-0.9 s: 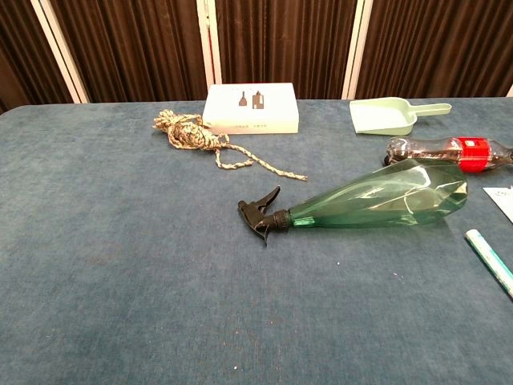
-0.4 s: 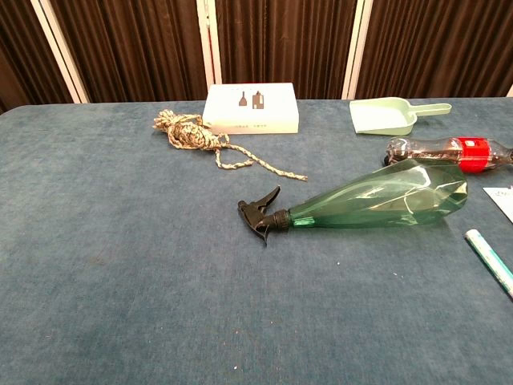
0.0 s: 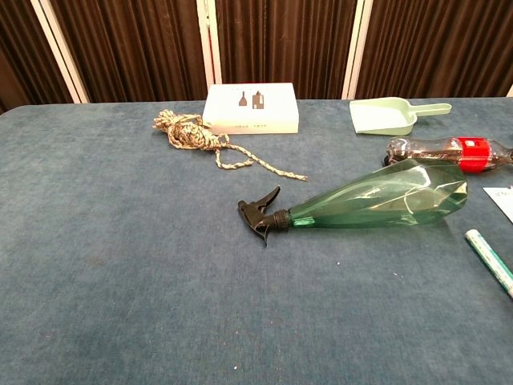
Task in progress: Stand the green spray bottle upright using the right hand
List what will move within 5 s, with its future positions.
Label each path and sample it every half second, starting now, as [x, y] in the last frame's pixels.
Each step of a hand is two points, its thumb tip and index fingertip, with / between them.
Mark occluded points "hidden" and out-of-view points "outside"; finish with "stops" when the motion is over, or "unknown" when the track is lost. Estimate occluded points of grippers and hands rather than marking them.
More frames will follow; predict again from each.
green spray bottle: [372, 202] [372, 202] [372, 202] [379, 202] [388, 172] [366, 130] [357, 100] [389, 123] [375, 152] [358, 150] [345, 146]
right robot hand: outside [430, 257]/[371, 165] [365, 242]/[308, 169] [357, 236]/[318, 188] [354, 206]/[326, 164] [328, 151]/[324, 85] [333, 74]/[333, 55] [374, 95]/[379, 82] [351, 133]/[354, 127] [330, 163]/[328, 136] [320, 179]/[317, 130]

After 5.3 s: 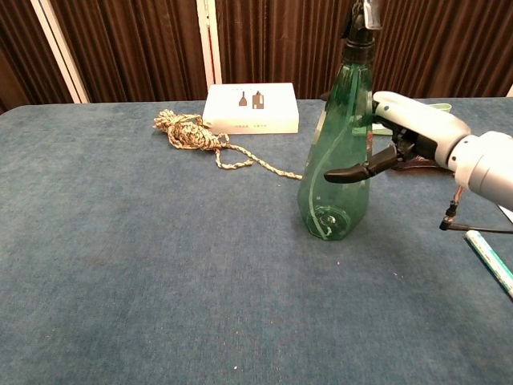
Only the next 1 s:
right robot hand: [325, 176]/[323, 112] [344, 164]/[345, 94] outside

